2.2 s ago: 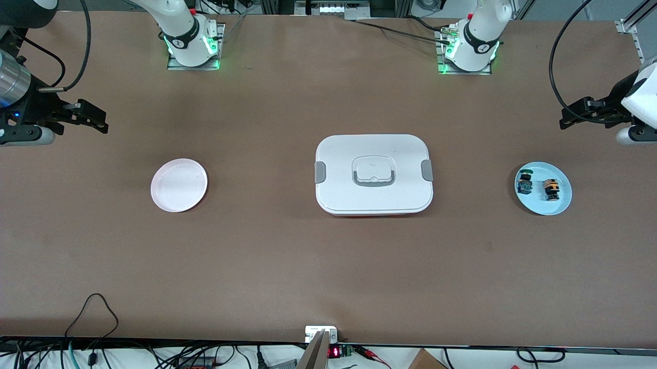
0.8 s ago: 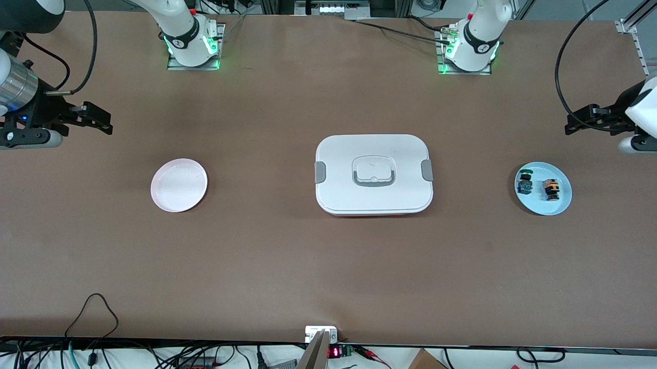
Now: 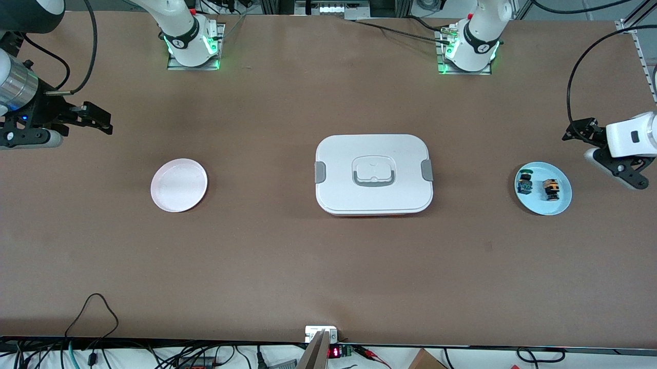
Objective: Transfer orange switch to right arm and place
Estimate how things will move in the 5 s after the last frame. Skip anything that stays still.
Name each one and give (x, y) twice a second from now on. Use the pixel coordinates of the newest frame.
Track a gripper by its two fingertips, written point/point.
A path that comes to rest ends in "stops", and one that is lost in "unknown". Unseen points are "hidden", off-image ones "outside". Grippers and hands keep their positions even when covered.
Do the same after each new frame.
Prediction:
robot's left gripper: (565, 138)/(594, 158) (562, 149)/(579, 176) (558, 168)/(565, 196) (559, 177)/(561, 203) (556, 175)/(559, 201) (556, 174)/(560, 200) (549, 175)/(554, 201) stops

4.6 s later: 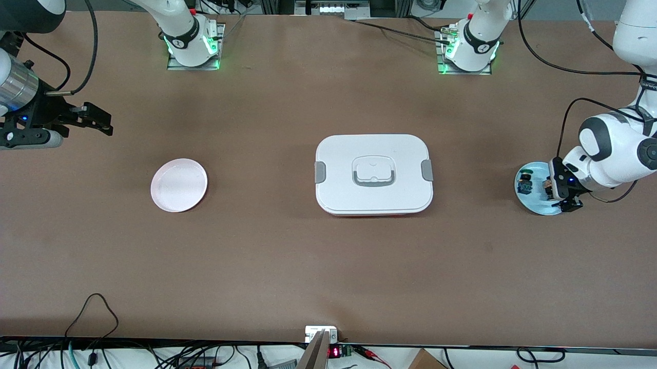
orange switch: (551, 190) (551, 189) (555, 189) (560, 191) (566, 192) (545, 186) (483, 160) (424, 128) (395, 101) (387, 78) (384, 75)
robot's left gripper: (549, 180)/(554, 205) (550, 180)/(555, 204) (549, 183)/(553, 202) (551, 183)/(557, 202) (563, 184)/(568, 204) (547, 177)/(549, 200) (483, 150)/(478, 176) (425, 108)/(416, 135) (391, 93)/(385, 119) (387, 68)/(381, 94) (383, 64)/(378, 92)
robot's right gripper: (69, 133)/(109, 132) (69, 133)/(109, 132) (69, 133)/(109, 132) (70, 133)/(110, 132) (72, 134)/(112, 132) (74, 133)/(111, 133) (62, 129)/(99, 130) (101, 128)/(130, 124) (156, 127)/(175, 117) (217, 121)/(223, 109) (265, 120)/(267, 108)

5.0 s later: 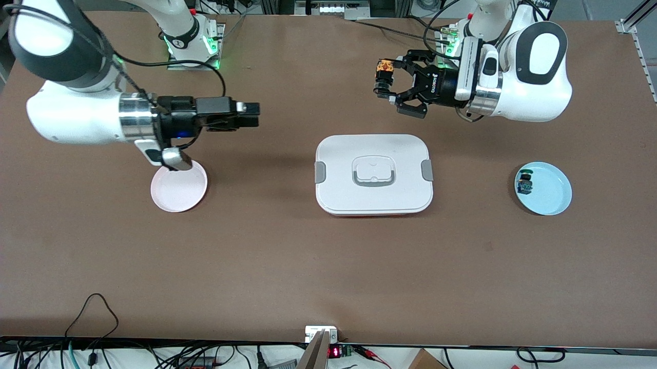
robot's left gripper: (383, 64)/(378, 92) (382, 63)/(376, 91) (382, 63)/(376, 91) (381, 63)/(376, 91) (381, 63)/(376, 91) (381, 63)/(376, 91) (381, 64)/(376, 92) (381, 64)/(376, 92) (381, 62)/(376, 90) (387, 62)/(381, 100) (448, 92)/(443, 132)
robot's right gripper: (260, 121)/(261, 109) (308, 114)/(312, 101) (343, 106)/(348, 95) (367, 97)/(373, 82) (372, 98)/(379, 78) (375, 99)/(382, 76) (379, 96)/(385, 73) (389, 88)/(395, 74) stops

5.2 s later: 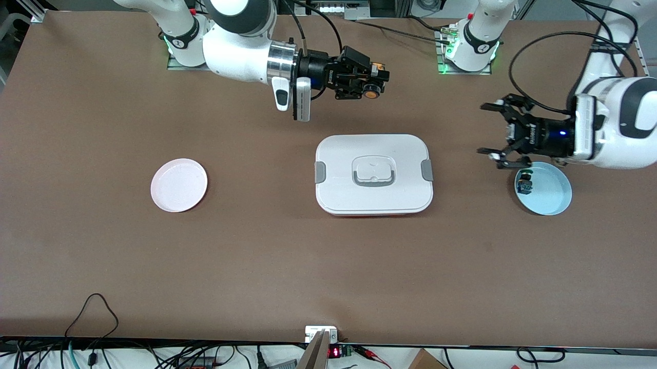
orange switch: (374, 81) (337, 99) (272, 119) (220, 131) (176, 148) (174, 162) (174, 172) (177, 177) (180, 181) stops
robot's left gripper: (482, 107)/(479, 148) (517, 111)/(514, 152) (523, 116)/(516, 159) (532, 107)/(525, 150) (549, 110)/(564, 150) (574, 160)/(609, 194) (575, 154)/(617, 182) (556, 131)/(602, 141) (551, 129)/(595, 132) (558, 133)/(602, 135) (560, 133)/(604, 135)
robot's right gripper: (385, 87)/(388, 77) (351, 102)/(354, 90) (276, 121)/(279, 110) (222, 133)/(227, 123) (165, 155)/(172, 145) (164, 172)/(169, 162) (169, 181)/(171, 171) (172, 188)/(173, 179) (179, 191)/(179, 182) (181, 188)/(181, 179) (178, 196)/(179, 172)

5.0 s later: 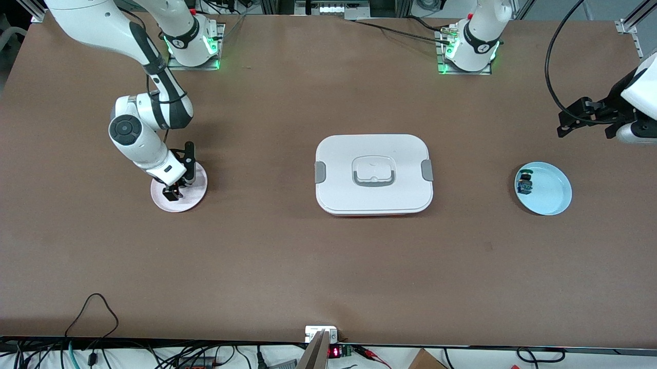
robot's right gripper: (178, 196)/(179, 172) (164, 196)/(167, 170) (150, 193)/(158, 163) (132, 189)/(153, 160) (138, 168)/(167, 151) (116, 170)/(147, 161) (84, 159)/(118, 159) (61, 134)/(99, 138) (68, 145)/(103, 149) (64, 133)/(100, 134) (54, 132)/(92, 133)

